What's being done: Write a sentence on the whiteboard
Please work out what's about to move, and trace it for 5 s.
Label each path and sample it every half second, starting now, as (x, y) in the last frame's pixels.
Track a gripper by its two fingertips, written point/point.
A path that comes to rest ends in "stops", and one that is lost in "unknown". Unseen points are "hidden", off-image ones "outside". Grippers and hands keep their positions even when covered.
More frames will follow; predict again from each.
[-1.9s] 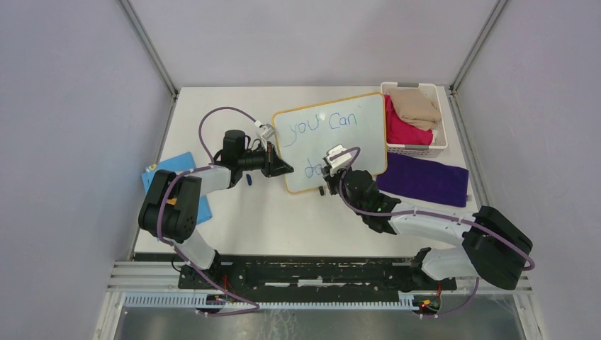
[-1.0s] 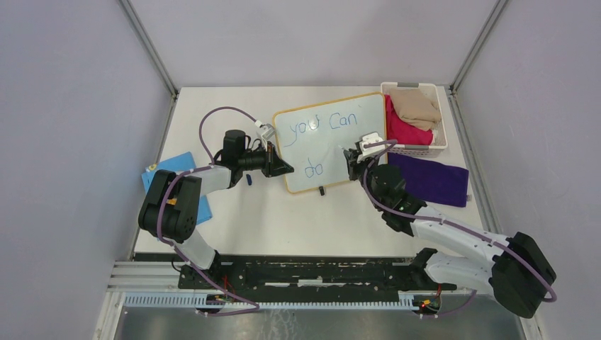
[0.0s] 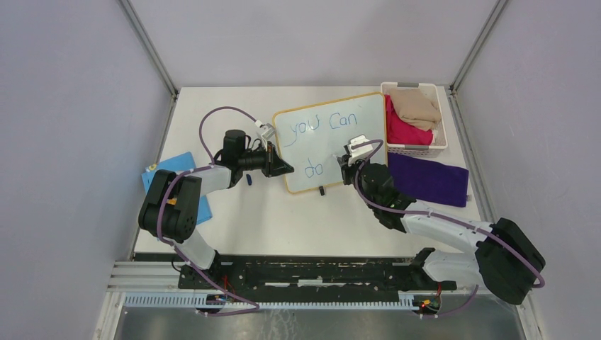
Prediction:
white marker pen: (342, 162) (343, 166) (344, 172) (351, 174) (343, 169) (346, 166) (349, 164) (349, 160) (348, 159) (350, 165) (351, 174)
robot's right gripper: (340, 157)/(342, 156) (340, 162)/(342, 161) (341, 169)/(343, 168) (347, 169)/(349, 168) (339, 165)/(341, 164) (337, 164)/(340, 163) (345, 161)/(347, 160) (346, 153)/(348, 153) (345, 153)/(348, 152) (347, 160)/(350, 159) (348, 172)/(350, 171)

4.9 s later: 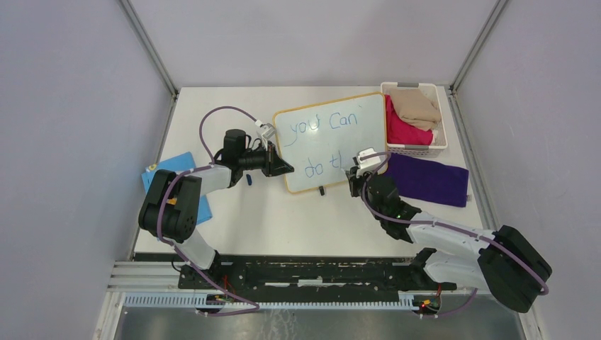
white marker pen: (351, 175) (351, 170) (350, 166) (352, 163) (354, 162) (356, 168) (360, 169) (361, 167) (361, 164) (361, 169) (366, 166)
robot's right gripper: (348, 171)/(350, 170) (347, 166)/(350, 165) (346, 161)/(349, 160) (348, 160)/(351, 159) (351, 158)/(354, 158) (353, 165)/(355, 164) (356, 165)/(358, 164) (357, 159)/(359, 158) (357, 159)/(359, 159) (358, 164)/(360, 164) (362, 161)/(364, 161)

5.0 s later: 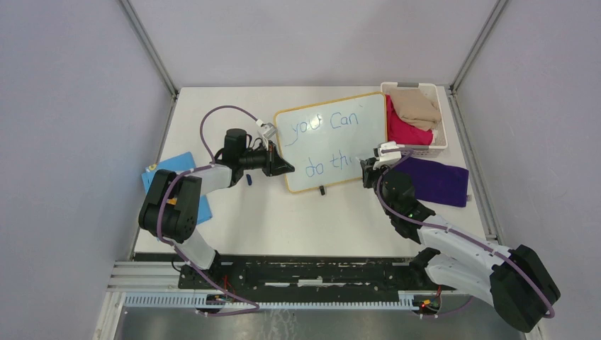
white marker pen: (366, 165) (367, 162) (367, 160) (366, 160) (365, 160) (367, 163) (369, 166) (368, 167) (367, 159) (366, 151) (361, 151)
robot's right gripper: (362, 160)/(365, 160) (365, 154)/(367, 153) (366, 155)/(368, 155) (364, 155)/(366, 154) (360, 156)/(362, 156) (364, 159)/(366, 159) (368, 162)/(371, 161) (364, 166)/(366, 166) (358, 170)/(360, 169) (363, 148)/(365, 147) (356, 145)/(359, 144)

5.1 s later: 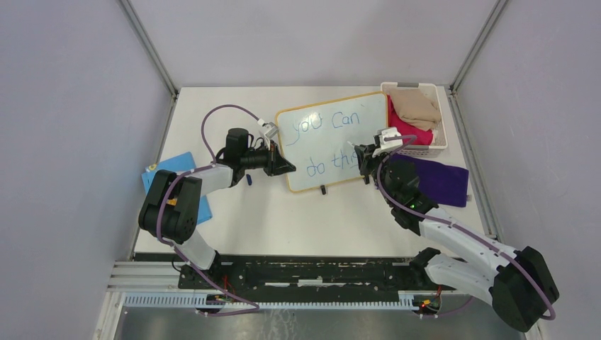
white marker pen: (360, 151) (362, 153) (362, 154) (362, 155) (366, 154) (370, 152) (384, 164) (387, 172) stops
robot's right gripper: (357, 146)/(359, 145) (359, 149)/(361, 148) (358, 150)/(361, 150) (358, 151)/(361, 150) (358, 151)/(360, 151) (361, 150)/(364, 149) (384, 160)/(387, 160) (384, 167)/(387, 167) stops

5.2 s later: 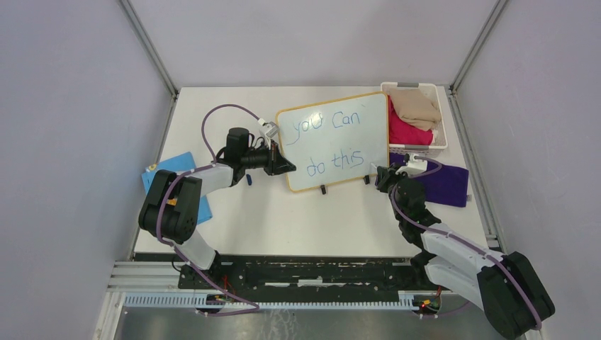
white marker pen: (382, 172) (382, 171) (382, 171) (384, 170) (388, 169) (386, 168) (379, 165) (374, 167) (371, 169) stops
robot's left gripper: (294, 168)/(295, 168) (294, 167)/(295, 168) (295, 167)/(295, 168) (295, 167)/(295, 167) (293, 166)/(295, 168) (275, 170)/(290, 177) (231, 155)/(256, 152) (231, 170)/(255, 163) (235, 180)/(257, 173) stops
robot's right gripper: (380, 166)/(382, 167) (380, 166)/(382, 166) (379, 166)/(381, 166) (380, 166)/(382, 166) (386, 165)/(388, 165) (385, 166)/(387, 166) (377, 161)/(379, 161) (372, 167)/(374, 166) (370, 169)/(373, 168) stops

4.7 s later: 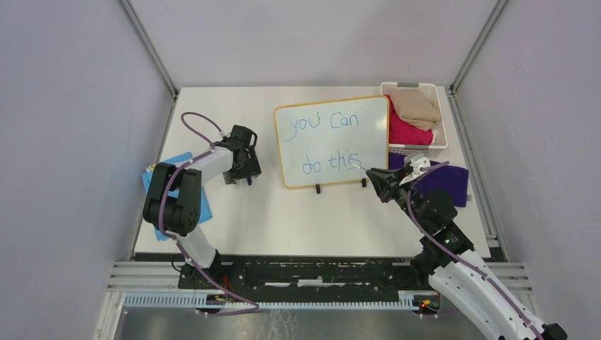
robot's left gripper: (236, 182)/(255, 176) (239, 179)/(255, 175) (244, 178)/(258, 175) (249, 176)/(255, 175) (251, 176)/(252, 176) (245, 179)/(253, 177) (246, 181)/(253, 179) (251, 181)/(253, 180) stops

